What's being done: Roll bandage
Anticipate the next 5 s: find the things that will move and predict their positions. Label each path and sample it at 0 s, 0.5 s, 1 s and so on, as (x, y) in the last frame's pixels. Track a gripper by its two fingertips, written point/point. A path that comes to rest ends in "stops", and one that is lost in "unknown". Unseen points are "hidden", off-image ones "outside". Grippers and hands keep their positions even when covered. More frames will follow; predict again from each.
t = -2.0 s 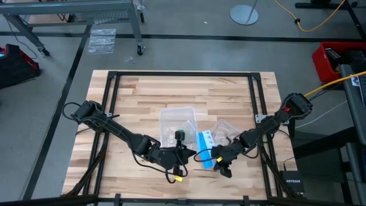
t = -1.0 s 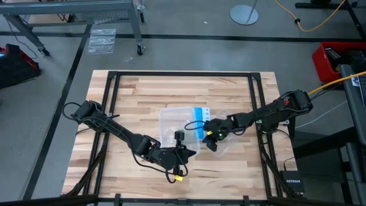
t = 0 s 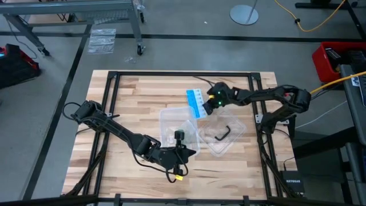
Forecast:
clear plastic box: (179, 131) (179, 131) (179, 131) (179, 131) (179, 130) (178, 128) (173, 120) (167, 114) stops
green bandage roll: hidden hidden hidden (180, 137) (179, 137) (179, 136) (172, 126) (164, 118) (163, 119) stops
robot's left gripper: (196, 151)/(196, 152) (196, 151)/(196, 152) (198, 145)/(198, 145) (200, 139)/(200, 141) (207, 143)/(207, 148) (208, 143)/(207, 147) (199, 132)/(199, 136) (198, 127)/(199, 131) (193, 117)/(195, 122) (185, 120)/(187, 124) (175, 135)/(178, 139)
robot's right gripper: (203, 106)/(203, 106) (201, 91)/(201, 91) (230, 98)/(230, 98) (238, 108)/(240, 105) (247, 116)/(252, 112) (235, 116)/(239, 113) (234, 117)/(238, 114) (234, 117)/(238, 114) (234, 118)/(238, 115) (230, 116)/(233, 112) (219, 106)/(220, 101)

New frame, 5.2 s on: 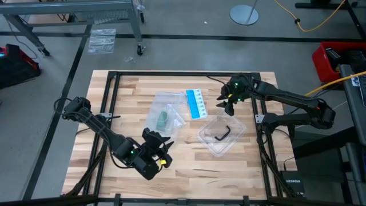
clear plastic box: (165, 116) (165, 115) (165, 115) (165, 114) (164, 112) (164, 111) (163, 110) (159, 115) (155, 126) (155, 129) (156, 137)
green bandage roll: (162, 120) (162, 120) (161, 120) (161, 120) (162, 117) (161, 115) (160, 117) (158, 125) (153, 137) (155, 140) (156, 146)
robot's left gripper: (171, 138)/(174, 142) (171, 139)/(175, 142) (171, 139)/(174, 141) (167, 142)/(170, 144) (170, 133)/(173, 135) (168, 129)/(172, 130) (171, 127)/(171, 127) (174, 127)/(174, 127) (173, 129)/(173, 129) (171, 136)/(171, 136) (168, 144)/(168, 144)
robot's right gripper: (217, 106)/(217, 100) (212, 109)/(213, 104) (212, 111)/(213, 106) (210, 109)/(211, 104) (210, 109)/(211, 104) (210, 109)/(211, 104) (210, 109)/(211, 104) (210, 109)/(211, 104) (210, 109)/(211, 104) (204, 117)/(204, 113) (190, 131)/(189, 127)

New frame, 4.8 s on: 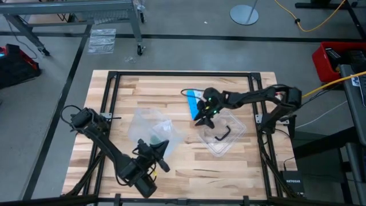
clear plastic box: (156, 133) (156, 141) (155, 145) (154, 145) (154, 146) (154, 145) (153, 145) (153, 144) (150, 139) (149, 138) (151, 134)
green bandage roll: (156, 142) (157, 149) (157, 153) (156, 154) (156, 154) (156, 154) (156, 154) (156, 152) (153, 145) (152, 143) (153, 139)
robot's left gripper: (169, 140)/(169, 140) (166, 151)/(166, 151) (163, 157)/(163, 157) (164, 159)/(164, 159) (164, 160)/(164, 160) (164, 161)/(164, 161) (167, 163)/(167, 163) (167, 162)/(167, 162) (167, 163)/(167, 163) (166, 163)/(166, 163) (171, 160)/(172, 161)
robot's right gripper: (196, 125)/(194, 120) (187, 133)/(186, 129) (186, 136)/(185, 133) (182, 138)/(182, 134) (181, 140)/(181, 137) (177, 147)/(178, 144) (175, 147)/(177, 145) (176, 150)/(178, 148) (174, 147)/(174, 146) (173, 140)/(173, 140) (175, 139)/(175, 138)

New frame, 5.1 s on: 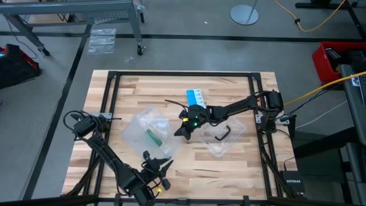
clear plastic box: (151, 133) (154, 122) (157, 109) (160, 101) (162, 101) stops
green bandage roll: (154, 137) (156, 125) (158, 112) (163, 101) (169, 102) (174, 104) stops
robot's left gripper: (172, 157)/(173, 159) (173, 154)/(177, 159) (173, 153)/(177, 158) (174, 154)/(178, 160) (174, 154)/(178, 160) (174, 154)/(178, 160) (175, 152)/(179, 158) (178, 148)/(182, 154) (185, 144)/(188, 150) (198, 137)/(201, 142) (205, 133)/(208, 139)
robot's right gripper: (175, 136)/(175, 136) (176, 119)/(176, 118) (179, 107)/(180, 106) (179, 95)/(179, 93) (182, 92)/(183, 91) (182, 94)/(183, 90) (178, 85)/(180, 81) (196, 90)/(198, 85) (206, 112)/(206, 106) (223, 124)/(223, 117) (230, 129)/(233, 124)

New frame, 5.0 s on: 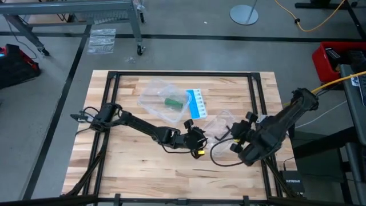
clear lid with black handle: (222, 133) (222, 133) (222, 133) (221, 138) (217, 150) (216, 153) (215, 151) (214, 150) (213, 149) (212, 147) (207, 146)
robot's left gripper: (205, 133)/(208, 139) (206, 131)/(208, 136) (203, 131)/(205, 136) (200, 138)/(202, 143) (196, 152)/(198, 157) (192, 152)/(194, 158) (195, 144)/(197, 150) (196, 133)/(198, 138) (192, 130)/(195, 135) (192, 143)/(194, 148) (198, 149)/(200, 154)
robot's right gripper: (230, 129)/(233, 124) (229, 134)/(232, 130) (225, 139)/(228, 134) (223, 141)/(226, 137) (223, 143)/(225, 139) (221, 145)/(224, 141) (224, 154)/(226, 150) (235, 160)/(237, 155) (237, 157)/(240, 153) (232, 151)/(235, 147) (223, 141)/(226, 137)

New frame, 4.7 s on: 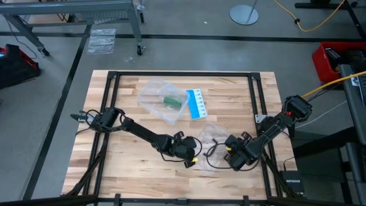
clear lid with black handle: (211, 146) (204, 145) (204, 145) (204, 145) (203, 145) (202, 145) (202, 145) (201, 145) (201, 145) (201, 147) (201, 149)
robot's left gripper: (192, 146)/(194, 151) (199, 148)/(201, 154) (199, 146)/(201, 152) (199, 147)/(201, 152) (196, 145)/(199, 149) (180, 143)/(184, 147) (173, 140)/(177, 144) (178, 141)/(182, 144) (179, 141)/(184, 144) (181, 145)/(185, 148) (182, 144)/(186, 148)
robot's right gripper: (229, 147)/(233, 143) (223, 138)/(226, 134) (225, 141)/(228, 136) (226, 145)/(229, 141) (224, 149)/(226, 144) (222, 148)/(224, 143) (219, 147)/(221, 143) stops

